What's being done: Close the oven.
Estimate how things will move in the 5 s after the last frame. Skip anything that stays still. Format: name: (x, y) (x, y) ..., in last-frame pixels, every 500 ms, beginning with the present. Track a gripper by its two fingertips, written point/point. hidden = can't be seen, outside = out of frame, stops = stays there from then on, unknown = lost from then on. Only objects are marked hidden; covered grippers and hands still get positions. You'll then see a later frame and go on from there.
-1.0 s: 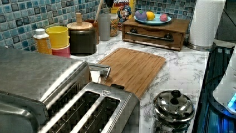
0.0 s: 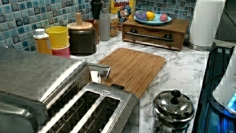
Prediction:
oven door with metal handle: (74, 74) (74, 74) (74, 74) (74, 74) (74, 74) (74, 74) (74, 73) (74, 73) (73, 73) (72, 70) (73, 72)
black robot gripper: (96, 19)/(95, 18) (93, 39)/(92, 36) (88, 51)/(89, 47) (80, 54)/(83, 49) (76, 57)/(79, 52) (79, 63)/(81, 58) (81, 67)/(83, 63) (82, 66)/(83, 64) (82, 66)/(83, 64) (78, 56)/(79, 54) (60, 45)/(61, 44)

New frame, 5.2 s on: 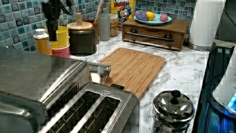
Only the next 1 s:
black robot gripper: (53, 41)/(54, 39) (35, 47)/(37, 45) (32, 49)/(33, 47)

